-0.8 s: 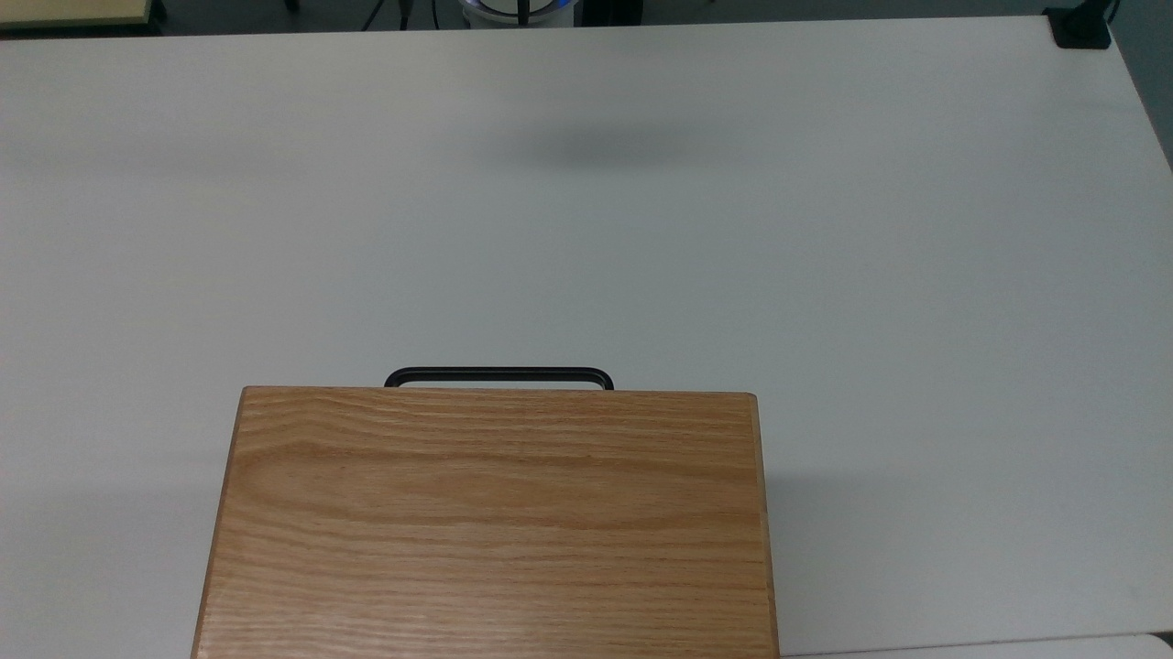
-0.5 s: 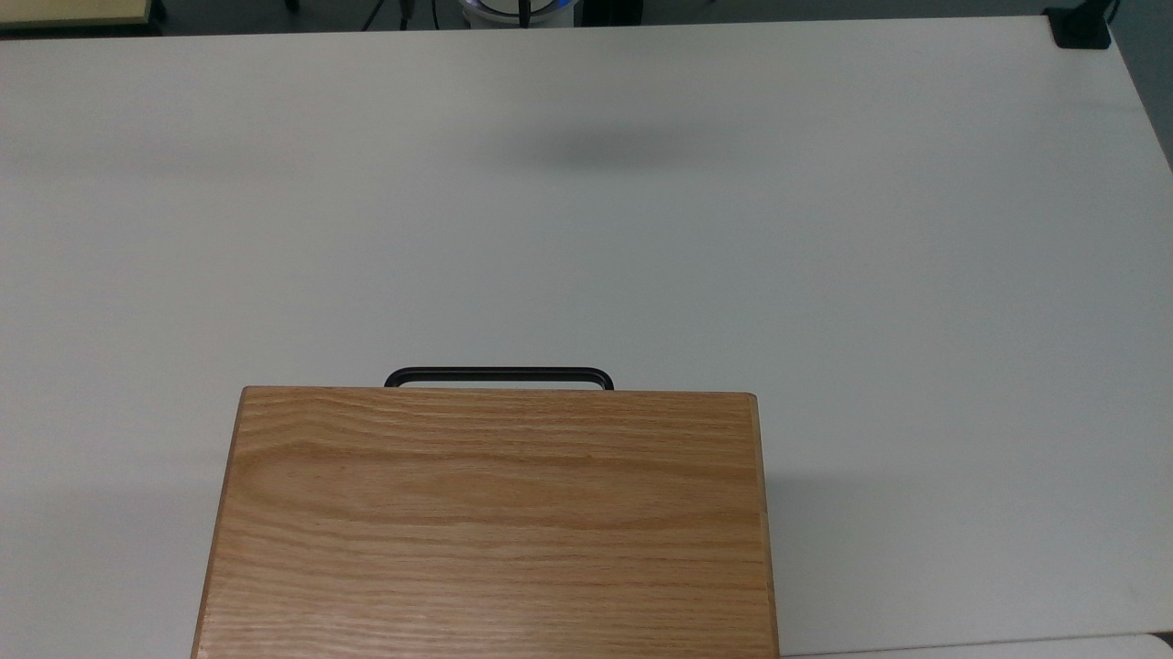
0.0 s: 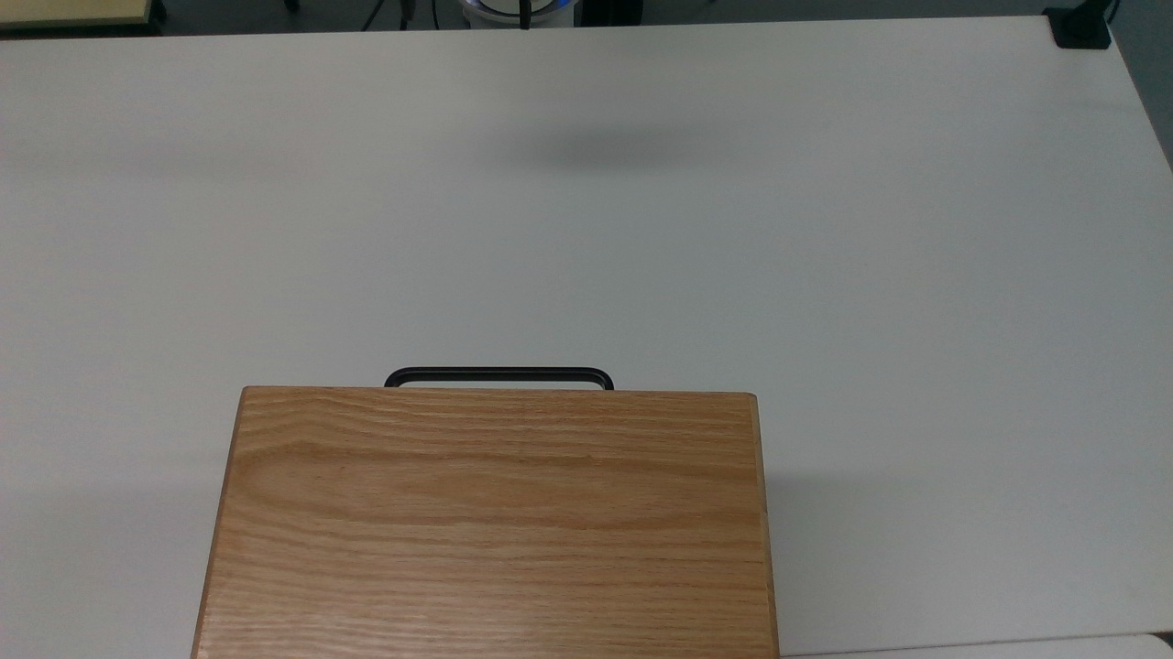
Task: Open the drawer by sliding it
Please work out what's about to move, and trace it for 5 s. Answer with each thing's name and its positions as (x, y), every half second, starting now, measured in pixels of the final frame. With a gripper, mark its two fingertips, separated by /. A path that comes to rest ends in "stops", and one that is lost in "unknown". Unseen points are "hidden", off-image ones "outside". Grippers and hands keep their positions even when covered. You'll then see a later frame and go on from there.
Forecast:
wooden drawer with black handle: (493, 586) (493, 586) (493, 586) (493, 586) (493, 586) (493, 586) (493, 586) (496, 543) (500, 442) (502, 329) (504, 278)
gripper: (418, 13)/(522, 21) (420, 14)/(524, 23) (452, 58)/(548, 87) (485, 200)/(531, 250) (492, 313)/(514, 354) (491, 360)/(508, 397) (495, 381)/(499, 392) (495, 370)/(499, 381) (500, 249)/(506, 261) (499, 149)/(507, 162) (494, 106)/(504, 119)

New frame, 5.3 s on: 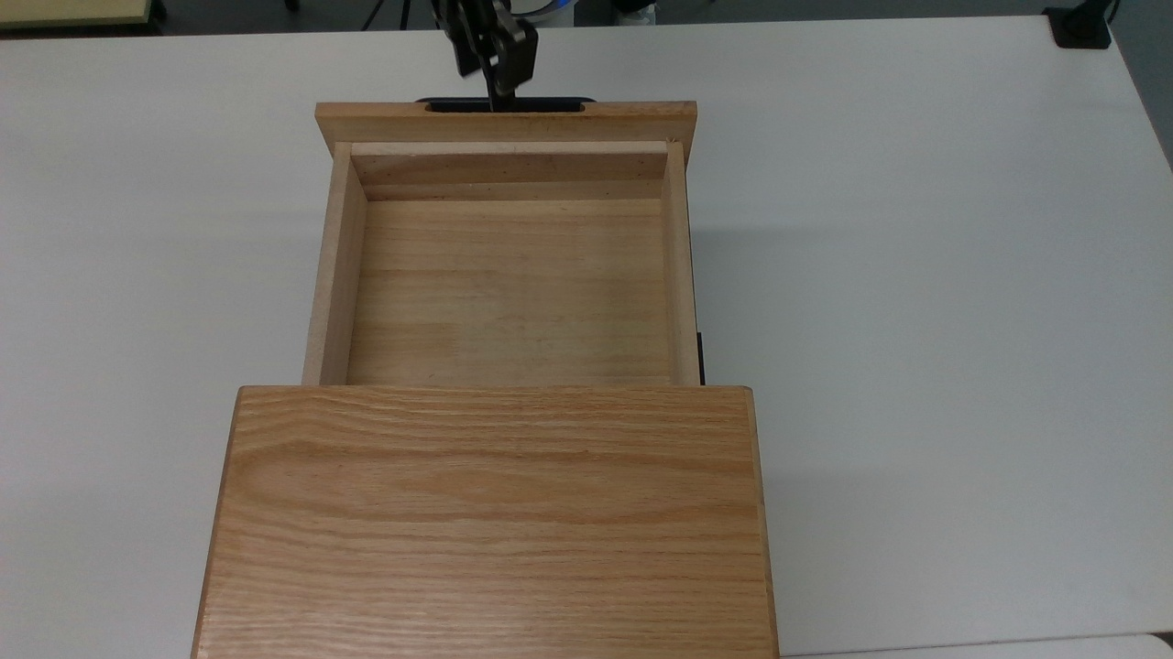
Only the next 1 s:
gripper: (476, 70)/(504, 103) outside/(518, 35) outside

